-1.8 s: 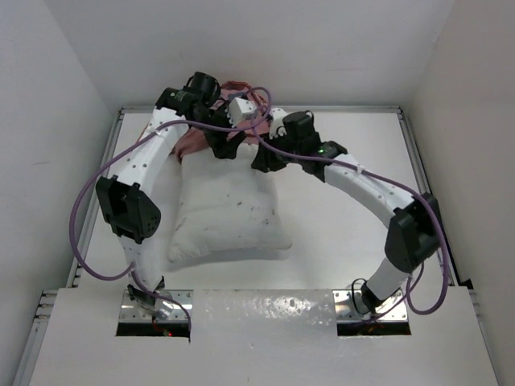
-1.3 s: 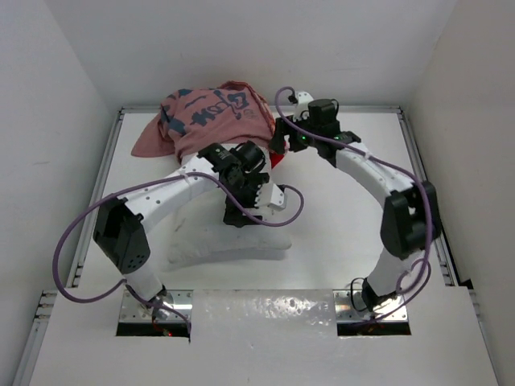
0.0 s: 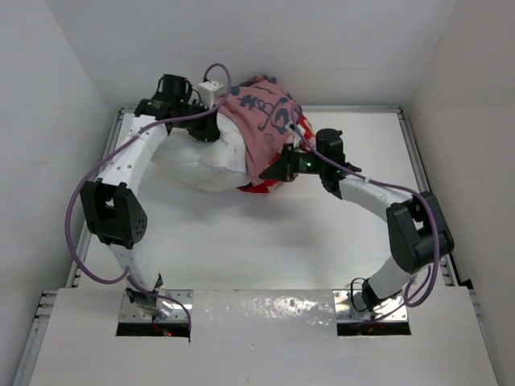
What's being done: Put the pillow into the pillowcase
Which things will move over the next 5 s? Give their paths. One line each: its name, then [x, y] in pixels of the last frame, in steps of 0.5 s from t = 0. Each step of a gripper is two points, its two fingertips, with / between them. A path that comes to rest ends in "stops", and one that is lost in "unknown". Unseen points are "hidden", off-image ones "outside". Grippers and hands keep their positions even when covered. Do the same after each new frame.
white pillow: [227, 145] [243, 150] [251, 157] [264, 173] [288, 194] [299, 205] [295, 206] [290, 207] [283, 189] [276, 173] [270, 158]
red cartoon-print pillowcase: [262, 129] [281, 126] [292, 124] [293, 126] [292, 130] [292, 134] [292, 138] [293, 141] [274, 135] [253, 130] [233, 126]
robot's left gripper: [221, 137]/[223, 138] [260, 136]/[271, 154] [164, 114]/[178, 114] [188, 143]/[201, 145] [257, 176]/[269, 192] [253, 157]/[267, 172] [259, 168]/[260, 169] [245, 171]/[246, 172] [244, 156]/[245, 158] [247, 163]/[247, 164] [223, 184]/[225, 192]
robot's right gripper: [259, 176]/[259, 176] [302, 147]/[322, 145] [228, 120]/[254, 110] [287, 166]/[287, 166] [295, 185]/[296, 185] [298, 188]/[298, 188] [268, 178]/[294, 162] [272, 203]/[287, 197] [265, 148]/[266, 148] [274, 132]/[275, 132] [245, 136]/[268, 137]

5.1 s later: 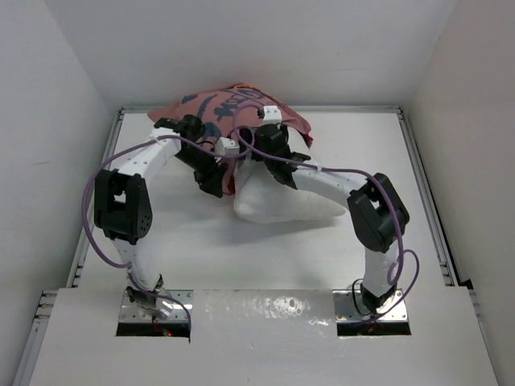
white pillow: [270, 162] [266, 165] [263, 168] [259, 169] [253, 166] [261, 166] [267, 172] [265, 170] [263, 161] [259, 145] [240, 165]
red cartoon-print pillowcase: [232, 126] [228, 128] [224, 129] [221, 130] [226, 126] [234, 122] [246, 123] [248, 122] [248, 117] [246, 109] [223, 121]
robot's left gripper: [220, 186]/[223, 196] [246, 107]/[255, 129] [266, 121]/[273, 129] [277, 116]/[279, 117] [291, 133]/[292, 134] [285, 159]/[285, 166] [221, 137]/[222, 139] [200, 165]/[215, 177] [219, 163]/[220, 164] [220, 140]/[220, 142] [178, 174]/[178, 175]
robot's right gripper: [241, 144]/[268, 143] [274, 155]/[288, 148] [294, 154]/[316, 154] [278, 162]/[279, 162] [268, 138]/[269, 138] [288, 140]/[295, 143] [293, 142]/[295, 142] [231, 193]/[256, 175] [244, 167]/[245, 166] [249, 117]/[250, 117] [202, 154]/[226, 138]

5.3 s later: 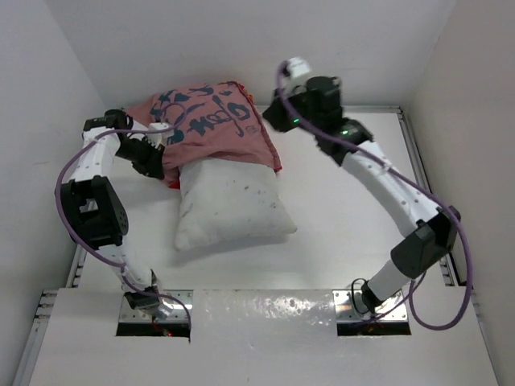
white pillow: [228, 179] [228, 179] [228, 179] [228, 179] [223, 171] [217, 127] [212, 61] [218, 60] [228, 62] [236, 53] [232, 64]
red cartoon-print pillowcase: [208, 129] [208, 129] [208, 129] [208, 129] [210, 122] [212, 113] [215, 106] [219, 109] [227, 112] [245, 96] [240, 112]
robot's left gripper: [163, 176]/[165, 177] [164, 197]/[173, 201] [167, 190]/[177, 193] [174, 189]/[175, 190] [173, 166]/[174, 166] [147, 63]/[147, 63] [119, 9]/[120, 9] outside [156, 30]/[157, 30] [164, 42]/[165, 42] [160, 53]/[162, 53]
robot's right gripper: [262, 116]/[265, 115] [276, 156]/[289, 157] [283, 155]/[295, 155] [267, 167]/[276, 167] [275, 154]/[276, 154] [332, 43]/[332, 43] [342, 1]/[343, 1] outside [343, 31]/[344, 31] [357, 21]/[358, 21] [348, 22]/[349, 22]

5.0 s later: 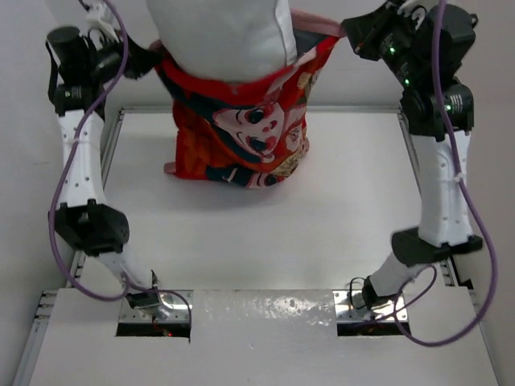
white pillow: [232, 64] [249, 74] [251, 114] [230, 79] [227, 49] [161, 79] [207, 127] [262, 164] [258, 164] [257, 162] [241, 151]
red cartoon-print pillowcase: [240, 113] [234, 114] [235, 132] [230, 112] [227, 95] [142, 115] [162, 140] [199, 157] [198, 157] [197, 156] [203, 146]
robot's left gripper: [160, 53]/[162, 53] outside [172, 97]/[173, 97] [151, 52]/[153, 52] outside outside [232, 81]/[253, 90] [271, 120]/[284, 136] [266, 132]/[282, 148] [269, 136]/[271, 138] [297, 131]/[298, 132]
robot's right gripper: [348, 22]/[350, 22] [379, 5]/[380, 5] [353, 92]/[354, 93] [342, 35]/[343, 36] outside [263, 97]/[263, 97] [282, 182]/[312, 185] [345, 167]/[372, 172] [327, 149]/[347, 161] [308, 161]/[319, 168] [272, 148]/[272, 148]

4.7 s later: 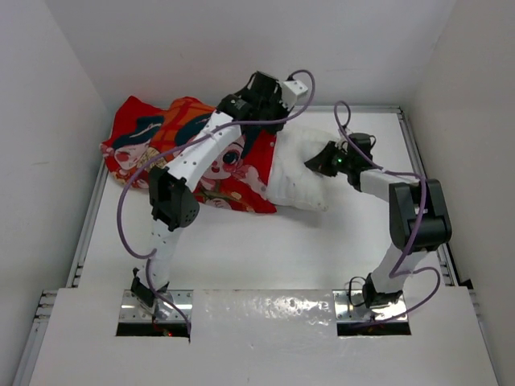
white pillow: [256, 162] [234, 145] [232, 137] [224, 150] [232, 152] [238, 150] [224, 126] [217, 120] [230, 154] [237, 171] [235, 176]
red cartoon-print pillowcase: [196, 155] [207, 142] [211, 129] [209, 136] [211, 135] [211, 133] [200, 118] [194, 129] [202, 154] [205, 164] [206, 168]
robot's left gripper: [283, 127]/[284, 128] [300, 121]/[301, 122] [290, 121]/[294, 128] [225, 136]/[228, 140] [205, 195]/[222, 214] [230, 194]/[232, 196] [234, 147]/[235, 150] [239, 130]/[240, 133] [220, 190]/[220, 193] [209, 197]/[209, 200] [224, 146]/[231, 178]
robot's right gripper: [304, 165]/[304, 165] [263, 131]/[263, 130] [251, 131]/[265, 131] [273, 170]/[277, 169] [281, 209]/[304, 206] [256, 202]/[261, 202] [223, 129]/[223, 129] [205, 108]/[206, 107] [234, 189]/[255, 176] [290, 226]/[314, 213] [308, 188]/[327, 195]

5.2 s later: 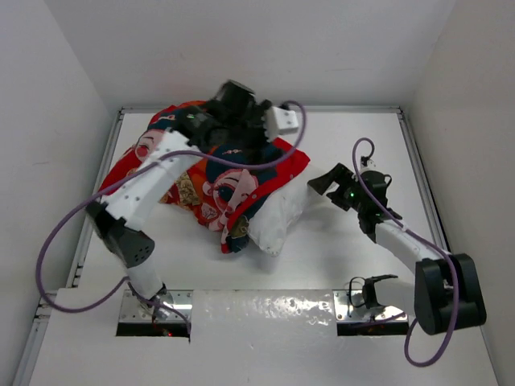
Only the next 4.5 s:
white pillow: [234, 179] [232, 177] [225, 169] [217, 160] [212, 159] [212, 164] stops
red cartoon-print pillowcase: [206, 170] [203, 169] [201, 163] [197, 156] [195, 152] [199, 155] stops
robot's left gripper: [268, 137]/[276, 169] [298, 170]/[299, 172] [308, 133]/[309, 136] [296, 127]/[297, 129] [275, 140]/[280, 154] [251, 157]/[257, 171] [186, 228]/[194, 253] [193, 228]/[201, 251] [204, 230]/[205, 232] [196, 192]/[198, 193]
robot's right gripper: [309, 182]/[325, 193] [304, 183]/[309, 187] [266, 158]/[267, 158] [247, 119]/[248, 119] [246, 152]/[268, 146] [306, 212]/[307, 212] [308, 156]/[329, 157] [289, 148]/[303, 150] [296, 163]/[299, 164] [306, 139]/[307, 139]

